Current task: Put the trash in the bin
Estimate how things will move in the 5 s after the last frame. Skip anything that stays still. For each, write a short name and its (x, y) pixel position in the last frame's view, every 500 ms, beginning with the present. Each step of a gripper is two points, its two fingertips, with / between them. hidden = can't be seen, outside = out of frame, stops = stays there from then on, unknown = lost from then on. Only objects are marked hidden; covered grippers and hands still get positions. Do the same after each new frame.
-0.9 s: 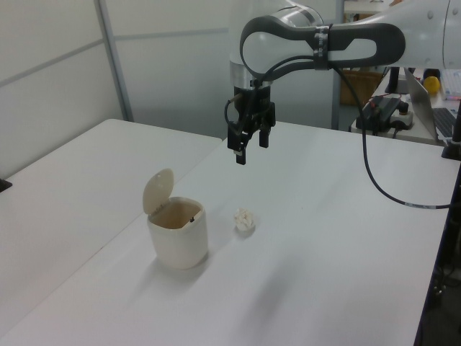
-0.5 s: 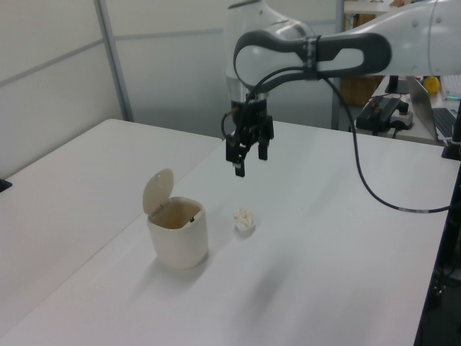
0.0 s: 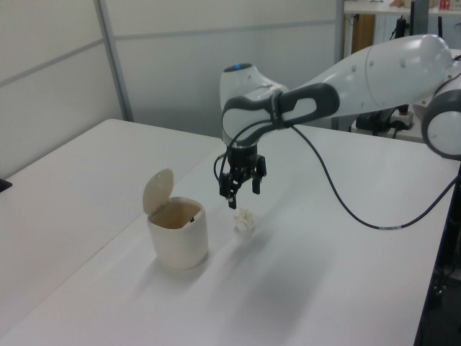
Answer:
crumpled white paper ball: (244, 220) (244, 220) (246, 220) (246, 212) (221, 192) (195, 187) (179, 191) hidden hidden hidden hidden
gripper: (257, 194)/(235, 207) (257, 206)/(235, 219) (257, 213)/(238, 226) (252, 209)/(243, 215) (230, 180)/(223, 184) (196, 183)/(190, 187) (188, 191)/(173, 202) (200, 189)/(179, 206) (255, 140)/(232, 156) (276, 130)/(252, 145) (272, 132)/(250, 146)

